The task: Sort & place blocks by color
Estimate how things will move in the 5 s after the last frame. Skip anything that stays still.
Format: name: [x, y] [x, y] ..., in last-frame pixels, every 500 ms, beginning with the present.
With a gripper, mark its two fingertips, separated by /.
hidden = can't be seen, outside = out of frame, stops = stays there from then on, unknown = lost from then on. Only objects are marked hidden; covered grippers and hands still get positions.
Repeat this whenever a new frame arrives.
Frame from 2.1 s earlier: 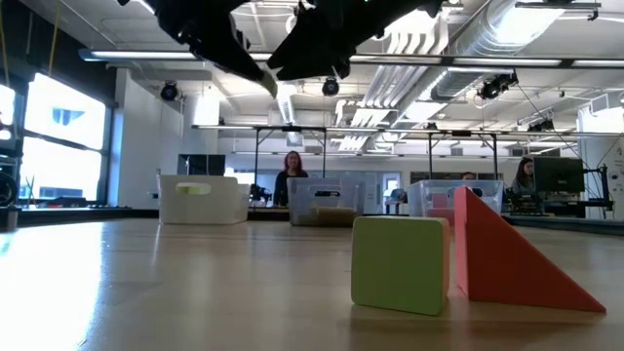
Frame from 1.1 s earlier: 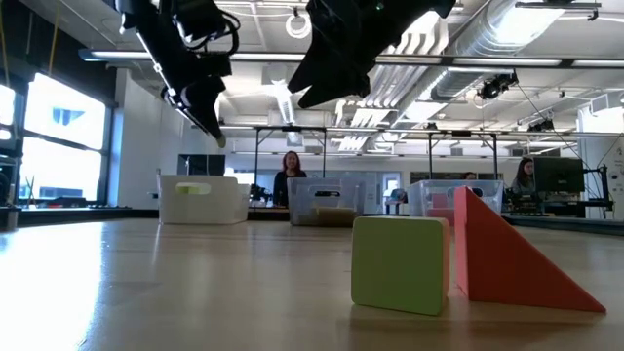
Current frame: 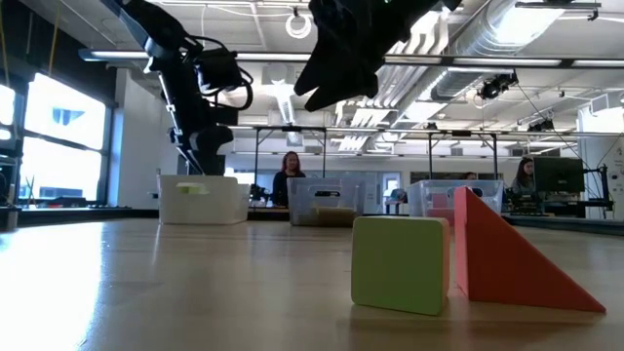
red triangular block: [509, 261] [509, 261] [509, 261] [509, 261] [509, 261] [503, 261] [497, 260] [484, 256] [465, 225] [422, 171] [399, 135]
robot's left gripper: [206, 174]/[212, 176] [202, 172]/[212, 177] [209, 147]/[220, 148] [218, 107]/[228, 96] [215, 95]/[224, 78] [213, 90]/[223, 73] [213, 90]/[223, 73] [213, 90]/[223, 73] [213, 87]/[219, 70] [200, 70]/[192, 49] [188, 58]/[168, 34]
robot's right gripper: [297, 94]/[306, 108] [298, 72]/[307, 91] [319, 19]/[325, 58] outside outside/[436, 23] [485, 107]/[452, 137] [497, 258]/[469, 244] [481, 290]/[467, 273] [469, 272]/[464, 266] [415, 188]/[418, 188] [393, 140]/[399, 140]

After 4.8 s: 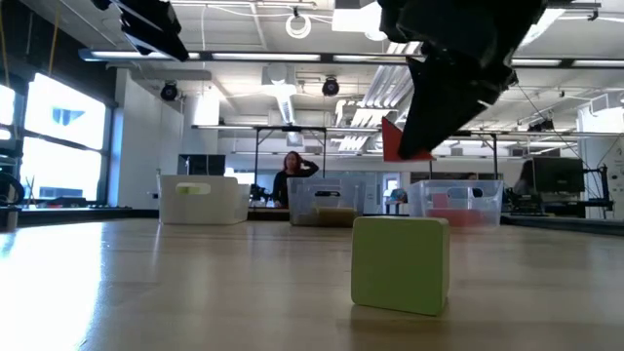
red triangular block: [402, 144] [395, 121] [417, 143] [432, 158] [446, 172] [451, 178] [452, 187] [453, 198] [454, 208] stops
robot's left gripper: [189, 61]/[175, 37] [190, 55]/[166, 37] [192, 53]/[163, 40] [195, 51]/[163, 43] [208, 54]/[181, 56] [218, 67]/[199, 70] [204, 77]/[182, 76] [188, 84]/[160, 77] [145, 63]/[96, 42] [76, 38]/outside outside
robot's right gripper: [402, 160]/[408, 160] [393, 131]/[400, 130] [418, 151]/[424, 148] [432, 165]/[438, 161] [445, 176]/[452, 174] [449, 178]/[458, 178] [448, 178]/[457, 176] [442, 172]/[453, 171] [428, 144]/[440, 145] [423, 136]/[436, 139] [424, 131]/[437, 135]

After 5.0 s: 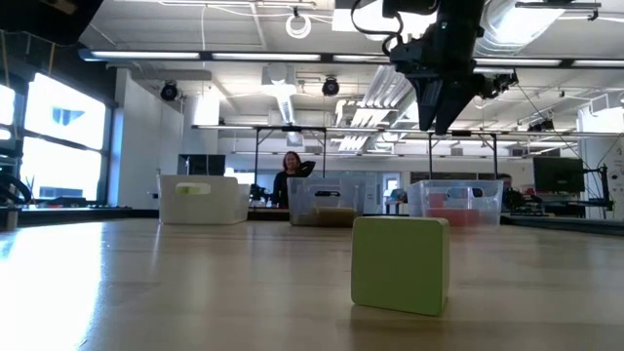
long yellow block: hidden hidden hidden hidden hidden [184, 148] [220, 144] [280, 137] [308, 121] [311, 116] [311, 151]
robot's left gripper: outside outside outside outside outside [118, 183]/[86, 184] [247, 157]/[236, 160] [292, 145]/[289, 148] [307, 126]/[309, 127] [307, 111]/[311, 111] [309, 150]/[312, 151]
robot's right gripper: [424, 131]/[437, 135] [424, 129]/[436, 132] [424, 127]/[436, 129] [424, 127]/[436, 129] [423, 126]/[435, 129] [424, 125]/[436, 128] [425, 121]/[436, 124] [425, 119]/[434, 121] [417, 116]/[422, 118] [407, 112]/[407, 113] [398, 109]/[397, 108]

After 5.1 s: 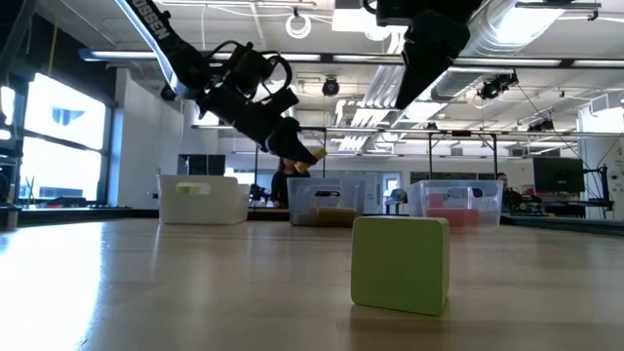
long yellow block: [311, 160] [311, 171] [311, 186] [312, 202] [312, 209] stops
robot's left gripper: [309, 157]/[312, 158] [308, 169]/[312, 170] [307, 169]/[312, 171] [305, 168]/[312, 171] [301, 140]/[309, 143] [277, 120]/[279, 117] [248, 86]/[241, 69] [191, 57]/[169, 20] [156, 37]/outside [151, 33]/outside [156, 34]/outside
robot's right gripper: [398, 109]/[397, 108] [396, 108]/[396, 108] [396, 108]/[396, 108] [397, 108]/[396, 108] [398, 108]/[397, 109] [405, 98]/[400, 103] [413, 57]/[396, 73] outside/[403, 16] outside outside [382, 16]/[365, 87]

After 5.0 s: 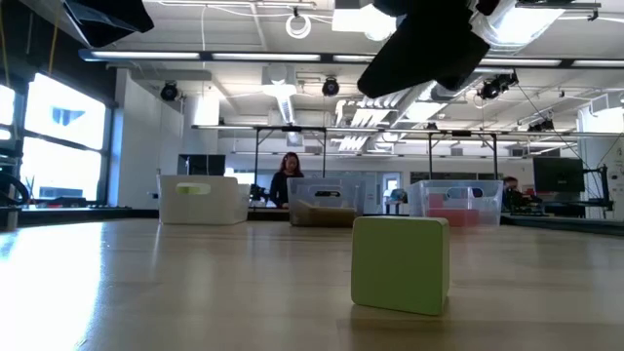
green square block: [401, 265] [401, 265] [401, 265] [403, 264] [400, 259] [368, 206] [307, 116] [275, 91] [270, 99] [274, 81] [274, 68]
robot's left gripper: [156, 34]/outside [156, 34]/outside [156, 34]/outside [156, 34]/outside [160, 35]/outside [179, 36]/outside [189, 29]/[164, 2] [235, 54]/[241, 23] [262, 83]/[270, 56] [271, 82]/[279, 54] [271, 83]/[279, 55]
robot's right gripper: [382, 16]/[365, 87] outside/[380, 69] [391, 110]/[390, 150] [395, 219]/[393, 226] [402, 287]/[403, 279] [399, 271]/[398, 268] [305, 124]/[311, 135] [271, 97]/[277, 102] [272, 113]/[277, 112] [279, 91]/[284, 87] [272, 73]/[276, 68]

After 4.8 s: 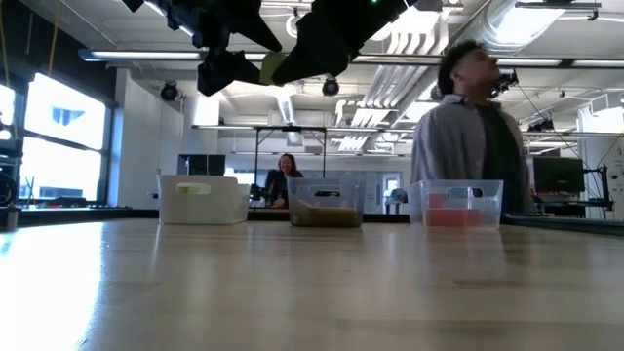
green square block: [276, 70] [272, 65] [253, 98] [222, 135] [207, 163] [200, 190] stops
robot's left gripper: [271, 84]/[279, 55] [274, 76]/[279, 58] [263, 95]/[267, 87] [221, 131]/[227, 131] [206, 162]/[211, 164] [209, 165]/[221, 168] [230, 109]/[237, 101] [205, 50]/[199, 27] [172, 69]/[157, 45] [161, 91]/[138, 73] [170, 88]/[155, 77]
robot's right gripper: [276, 80]/[280, 76] [271, 71]/[276, 67] [277, 76]/[287, 65] [279, 76]/[289, 65] [279, 76]/[290, 65] [287, 85]/[300, 74] [274, 103]/[286, 100] [290, 102]/[299, 105] [307, 113]/[315, 117] [314, 128]/[322, 131] [340, 117]/[345, 120]

